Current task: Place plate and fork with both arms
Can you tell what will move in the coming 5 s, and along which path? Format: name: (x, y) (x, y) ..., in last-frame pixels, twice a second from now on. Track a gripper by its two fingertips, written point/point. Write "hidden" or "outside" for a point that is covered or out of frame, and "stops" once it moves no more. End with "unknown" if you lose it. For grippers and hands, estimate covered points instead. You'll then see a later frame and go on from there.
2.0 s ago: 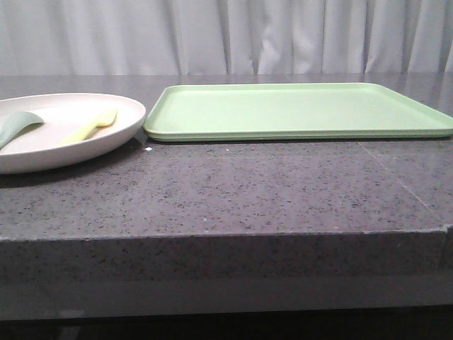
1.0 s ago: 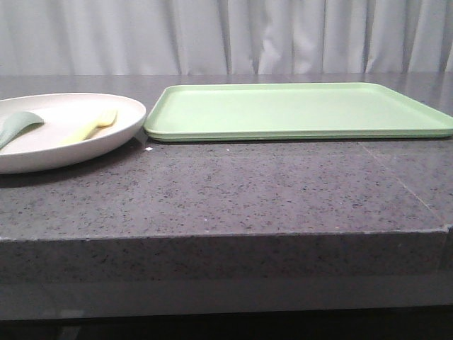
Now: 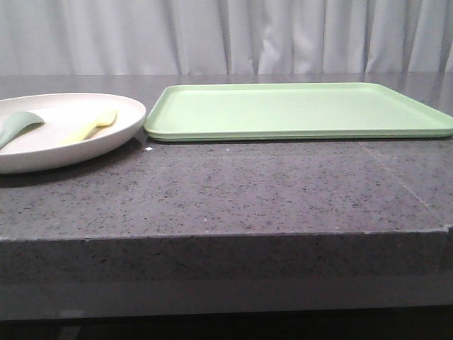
pale pink plate: (62, 132) (62, 132) (62, 132) (62, 132) (62, 132) (62, 132) (62, 132) (62, 132) (54, 131) (54, 129) (55, 80)
yellow plastic fork: (89, 127) (89, 127) (89, 127) (89, 127) (89, 127) (89, 127) (89, 127) (89, 127) (78, 127) (76, 126) (83, 76)
grey-green plastic spoon: (16, 127) (16, 127) (16, 127) (16, 127) (16, 127) (16, 127) (16, 127) (16, 127) (9, 124) (9, 121) (9, 74)

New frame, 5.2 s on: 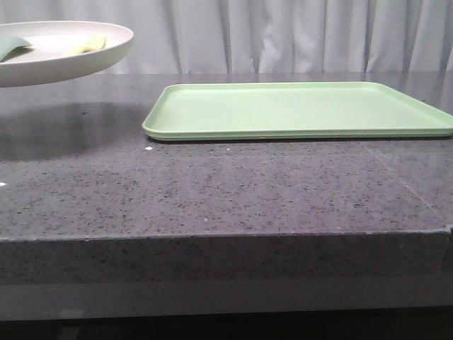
pale pink plate: (55, 53) (174, 61) (273, 70) (283, 83) (292, 95) (292, 99) stops
yellow plastic fork: (86, 47) (206, 60) (306, 72) (312, 86) (319, 99) stops
grey-green plastic spoon: (9, 47) (136, 59) (242, 71) (250, 82) (259, 93) (259, 97) stops
robot's left gripper: outside (72, 32)/(73, 31) (196, 72)/(198, 71) (211, 87)/(212, 86) (212, 89)/(215, 87) (199, 76)/(215, 67) outside outside outside outside outside
robot's right gripper: outside outside outside outside outside outside outside outside outside outside (326, 25)/(369, 39)

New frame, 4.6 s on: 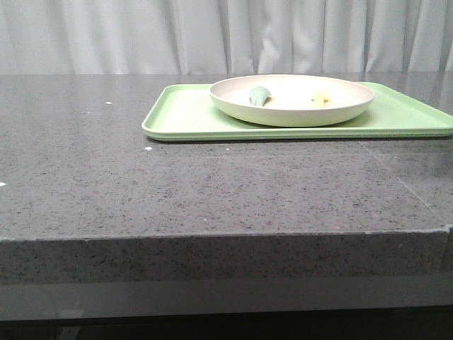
yellow plastic fork: (320, 101) (320, 101) (320, 101) (320, 101) (317, 101) (314, 94) (322, 81) (364, 95) (383, 109) stops
robot's right gripper: outside (327, 36)/(369, 48) (304, 79)/(345, 85) (304, 98)/(343, 102) (317, 101)/(331, 102) (317, 97)/(331, 99) (316, 73)/(330, 74) (367, 76)/(381, 78) (393, 78)/(394, 78) (395, 72)/(395, 72) (402, 48)/(403, 48)

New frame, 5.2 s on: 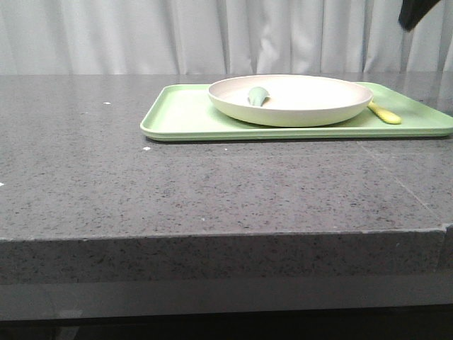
robot's right gripper: (412, 18)/(413, 18) outside outside outside stops

